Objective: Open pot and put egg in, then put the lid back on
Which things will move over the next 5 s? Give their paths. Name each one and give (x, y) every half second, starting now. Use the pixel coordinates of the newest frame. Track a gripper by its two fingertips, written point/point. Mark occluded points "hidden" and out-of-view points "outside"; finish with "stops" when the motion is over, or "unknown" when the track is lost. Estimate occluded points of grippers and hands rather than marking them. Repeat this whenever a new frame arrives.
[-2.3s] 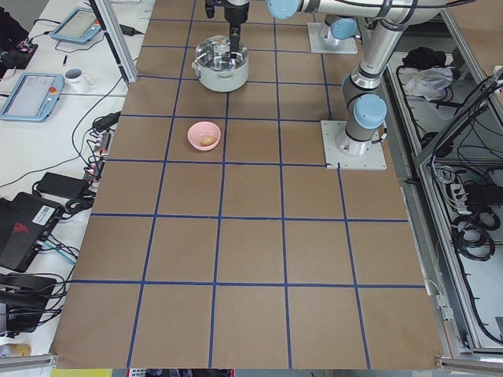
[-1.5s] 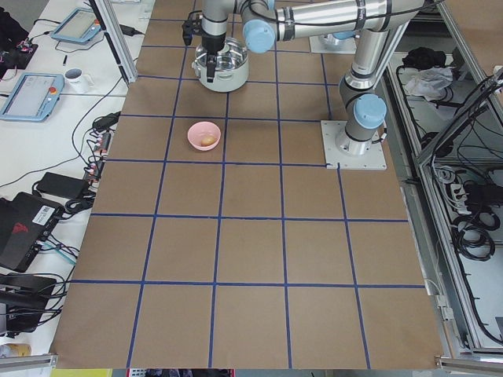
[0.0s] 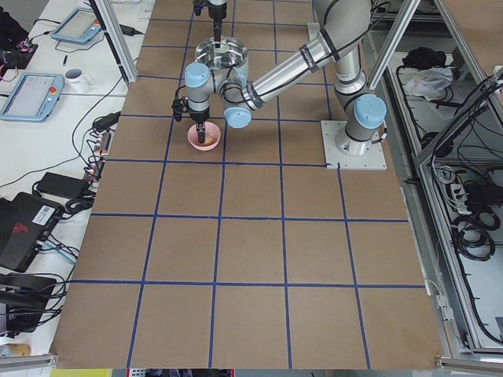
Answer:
glass pot lid: (222, 52) (222, 52) (222, 52) (222, 50) (223, 31) (225, 13) (229, 3) hidden hidden hidden hidden
brown egg: (208, 141) (208, 141) (208, 141) (208, 141) (208, 141) (208, 141) (207, 139) (206, 133) (209, 118) (214, 94) (220, 70)
robot's left gripper: (202, 142)/(200, 125) (203, 143)/(202, 126) (207, 145)/(206, 129) (208, 143)/(207, 127) (208, 144)/(207, 129) (209, 145)/(208, 131) (209, 144)/(209, 134) (208, 141)/(207, 133) (207, 119)/(207, 111) (213, 83)/(212, 75) (225, 64)/(225, 57)
robot's right gripper: (218, 48)/(219, 36) (219, 50)/(220, 38) (220, 50)/(220, 40) (220, 50)/(221, 44) (223, 39)/(223, 34) (224, 6)/(224, 1) outside outside stops

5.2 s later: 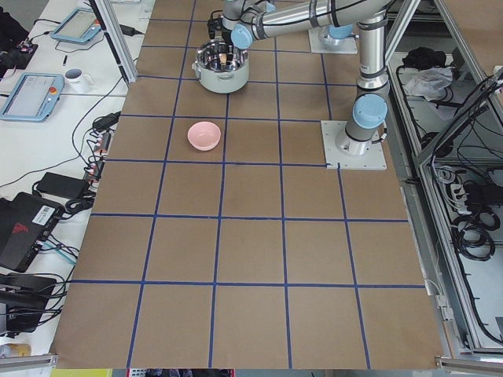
glass pot lid: hidden hidden hidden hidden (224, 25) (226, 36) (226, 48) (224, 51) stops
robot's left gripper: (228, 64)/(227, 57) (228, 62)/(228, 54) (226, 57)/(225, 41) (235, 61)/(233, 45) (244, 59)/(241, 43) stops
robot's right gripper: outside outside outside outside (225, 9)/(225, 3) (227, 35)/(226, 29) (226, 46)/(225, 40) (224, 49)/(223, 43) stops

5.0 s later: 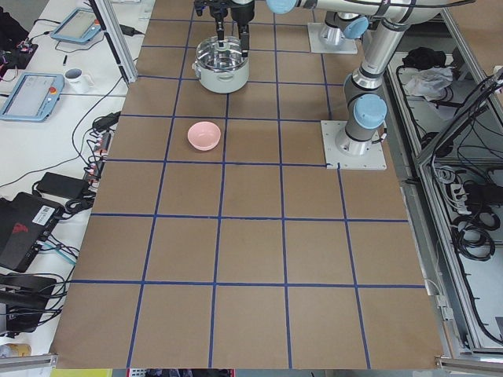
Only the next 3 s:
robot's right gripper: (222, 48)/(221, 42) (222, 49)/(221, 43) (220, 48)/(219, 41) (216, 39)/(217, 29) (219, 9)/outside outside outside

